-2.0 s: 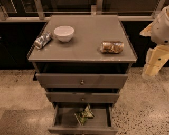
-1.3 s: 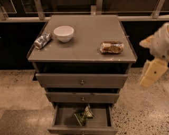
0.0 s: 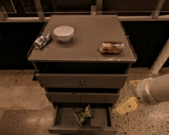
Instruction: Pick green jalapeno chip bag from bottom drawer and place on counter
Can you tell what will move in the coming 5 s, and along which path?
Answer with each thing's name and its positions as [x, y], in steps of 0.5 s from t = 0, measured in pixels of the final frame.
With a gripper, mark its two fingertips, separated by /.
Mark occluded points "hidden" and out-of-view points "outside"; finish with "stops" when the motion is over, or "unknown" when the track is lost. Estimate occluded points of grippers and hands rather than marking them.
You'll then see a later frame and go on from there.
robot gripper: [115, 113]/[130, 82] [107, 123]/[124, 97] [102, 127]/[121, 103] [100, 126]/[119, 105] [98, 125]/[118, 109] [96, 124]/[115, 110] [95, 124]/[117, 112] [93, 123]/[113, 112] [89, 123]/[108, 113] [88, 123]/[107, 114] [87, 122]/[105, 113]

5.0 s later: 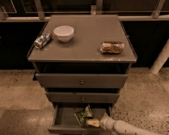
green jalapeno chip bag: [84, 115] [84, 115] [84, 115] [84, 115] [82, 115] [81, 115] [81, 115] [82, 115] [88, 116] [93, 116] [94, 117]
robot gripper: [87, 122]/[105, 113] [82, 121]/[99, 112] [80, 120]/[97, 111] [79, 119]/[95, 111] [79, 117]/[92, 111] [82, 115]/[87, 112] [83, 114]/[85, 112] [85, 114]/[87, 112] [90, 116]/[92, 114] [96, 117]/[97, 116] [97, 118]/[99, 116]

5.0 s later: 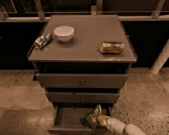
green jalapeno chip bag: [94, 117] [89, 116] [83, 114] [79, 111] [80, 109] [81, 97] [79, 84] [78, 79] [76, 65] [72, 46] [72, 37]
robot gripper: [97, 118]/[99, 116] [92, 116]/[94, 114] [87, 115]/[88, 112] [83, 111]/[84, 108] [84, 109]/[85, 106] [85, 98]/[86, 94] [82, 86]/[85, 81] [81, 81]/[83, 76] [77, 66]/[80, 61] [73, 46]/[76, 41] [72, 37]/[74, 32]

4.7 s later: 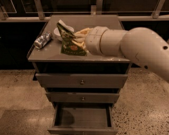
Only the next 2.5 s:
green jalapeno chip bag: [71, 40] [72, 36] [75, 36] [77, 37] [77, 38] [77, 43]
robot gripper: [72, 40]/[74, 35] [72, 35]/[74, 30] [75, 35]/[77, 30] [77, 36]/[79, 32] [76, 37]/[78, 31] [72, 48]/[86, 20]

